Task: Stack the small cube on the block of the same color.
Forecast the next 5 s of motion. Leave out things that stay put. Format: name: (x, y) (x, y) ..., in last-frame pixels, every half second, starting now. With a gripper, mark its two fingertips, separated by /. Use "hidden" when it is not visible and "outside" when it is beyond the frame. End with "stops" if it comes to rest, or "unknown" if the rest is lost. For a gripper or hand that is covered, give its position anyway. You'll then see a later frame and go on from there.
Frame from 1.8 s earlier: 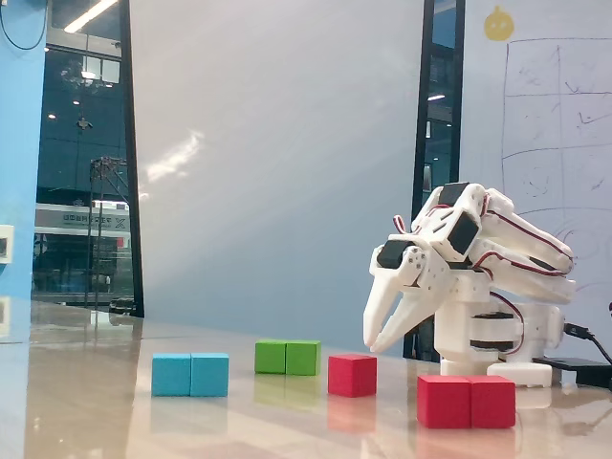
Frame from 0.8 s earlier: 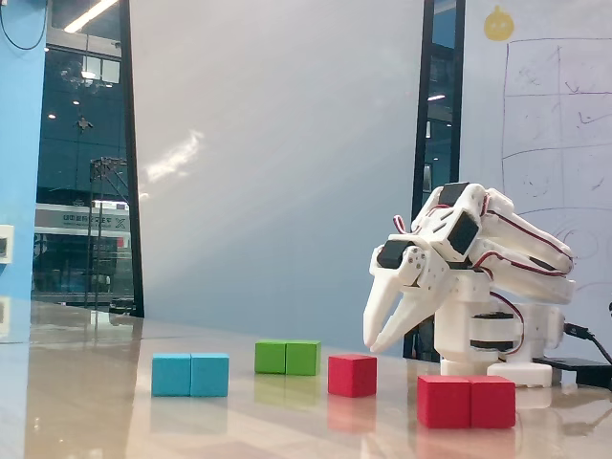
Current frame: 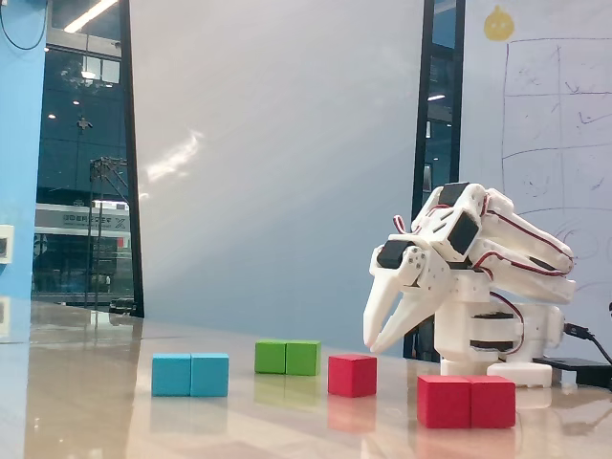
gripper: (374, 349)/(374, 349) (374, 349)/(374, 349) (374, 349)/(374, 349) (373, 328)/(373, 328) (345, 272)/(345, 272) (377, 310)/(377, 310) (383, 325)/(383, 325) (373, 327)/(373, 327) (374, 331)/(334, 335) (376, 340)/(324, 352) (369, 344)/(315, 355)

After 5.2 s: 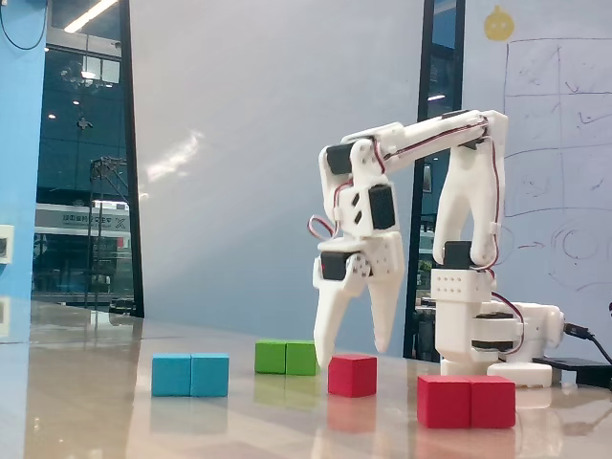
small red cube: (352, 375) (352, 375) (355, 375) (358, 373) (359, 372) (357, 370) (336, 305) (452, 285) (474, 321) (474, 340) (455, 342)
gripper: (380, 354)/(329, 370) (380, 373)/(329, 393) (379, 378)/(345, 391) (378, 378)/(352, 388) (378, 378)/(354, 388) (375, 378)/(351, 386) (351, 323)/(327, 320) (466, 303)/(462, 300) (486, 331)/(485, 334) (486, 352)/(484, 357) (467, 353)/(463, 359)

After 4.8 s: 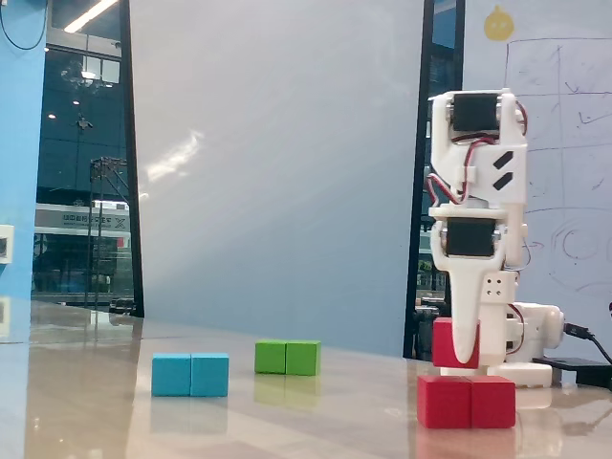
small red cube: (456, 342) (452, 342) (453, 347) (453, 352) stops
gripper: (472, 354)/(469, 359) (467, 353)/(463, 359) (467, 353)/(460, 361) (425, 351)/(411, 358) (318, 343)/(284, 344) (270, 337)/(231, 332) (289, 347)/(281, 344) (333, 352)/(333, 352) (358, 351)/(358, 351) (371, 345)/(371, 345) (375, 348)/(375, 348)

